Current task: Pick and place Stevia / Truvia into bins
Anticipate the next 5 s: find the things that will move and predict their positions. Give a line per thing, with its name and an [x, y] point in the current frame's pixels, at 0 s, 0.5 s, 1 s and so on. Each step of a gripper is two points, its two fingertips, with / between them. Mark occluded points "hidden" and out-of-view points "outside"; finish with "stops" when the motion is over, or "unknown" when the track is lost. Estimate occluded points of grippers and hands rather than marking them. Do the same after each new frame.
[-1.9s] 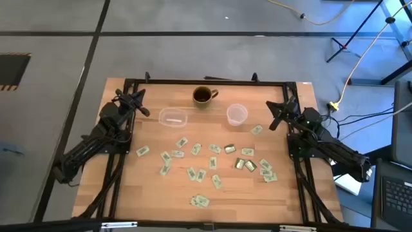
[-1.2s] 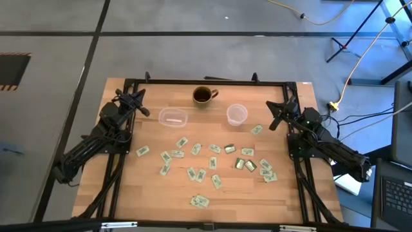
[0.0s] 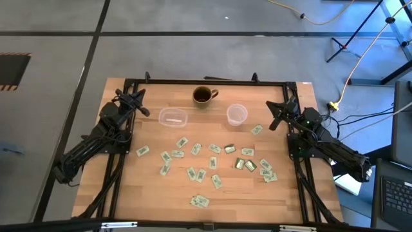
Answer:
robot's right gripper: [266, 103]/[267, 102] [266, 103]/[267, 102] [266, 103]/[267, 102] [266, 103]/[267, 102] [266, 102]/[267, 102] [267, 102]/[267, 101] [265, 104]/[266, 103] [263, 109]/[265, 105] stops

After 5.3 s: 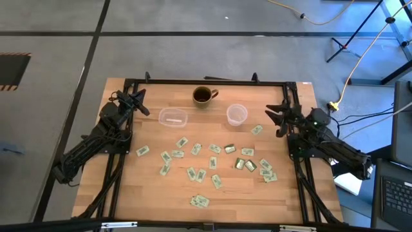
robot's right gripper: [265, 111]/[266, 106] [262, 109]/[262, 102] [232, 128]/[231, 122] [228, 149]/[227, 144] [229, 148]/[229, 143] [229, 147]/[229, 146] [229, 146]/[229, 146] [229, 142]/[229, 142] [233, 120]/[233, 120] [237, 110]/[237, 110] [237, 113]/[237, 113]

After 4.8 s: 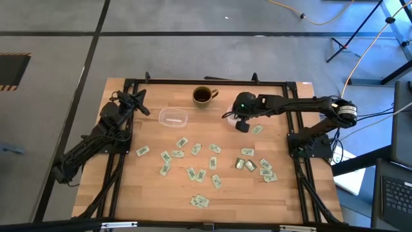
robot's left gripper: [146, 91]/[146, 91] [146, 91]/[146, 91] [150, 92]/[150, 93] [152, 116]/[151, 120] [164, 128]/[164, 131] [148, 142]/[149, 144] [146, 146]/[147, 148] [147, 148]/[148, 149] [147, 149]/[147, 149] [150, 148]/[150, 148] [167, 128]/[167, 128]

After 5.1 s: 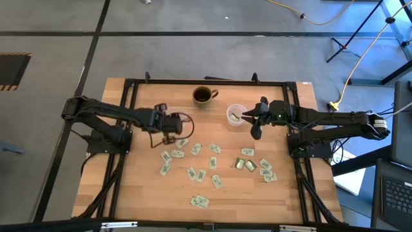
robot's left gripper: [172, 122]/[172, 122] [179, 119]/[179, 119] [177, 118]/[177, 118] [177, 115]/[178, 117] [180, 122]/[180, 125] [180, 139]/[180, 141] [177, 145]/[177, 147] stops

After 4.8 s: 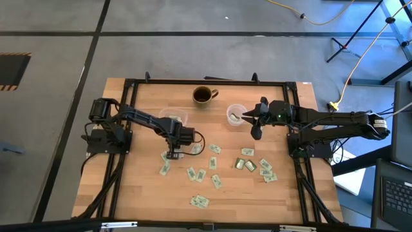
robot's left gripper: [177, 144]/[177, 145] [177, 143]/[178, 145] [176, 141]/[176, 144] [179, 140]/[179, 144] [178, 142]/[178, 145] [178, 143]/[178, 144] [175, 139]/[175, 139] [175, 124]/[175, 124] [173, 120]/[173, 120] [172, 120]/[172, 121] [174, 124]/[175, 126]

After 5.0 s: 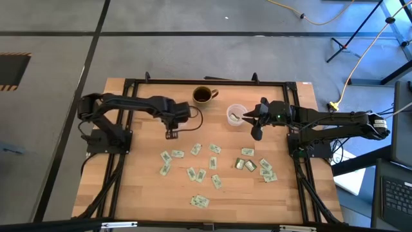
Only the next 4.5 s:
light green sweetener packet: [178, 154] [178, 154] [178, 154] [178, 154] [178, 154] [176, 151] [174, 147] hidden [176, 118] [176, 118]
robot's left gripper: [174, 124]/[175, 126] [178, 143]/[178, 146] [174, 149]/[174, 152] [173, 150]/[172, 153] [172, 153]/[172, 154] [170, 152]/[170, 152] [171, 131]/[171, 131] [172, 117]/[172, 117] [170, 117]/[170, 118] [168, 114]/[169, 117]
robot's right gripper: [242, 119]/[243, 115] [242, 119]/[243, 115] [242, 119]/[243, 115] [242, 119]/[243, 115] [242, 119]/[243, 115] [242, 119]/[243, 115] [242, 119]/[243, 115] [247, 119]/[249, 116] [257, 122]/[259, 120] [257, 124]/[259, 122]

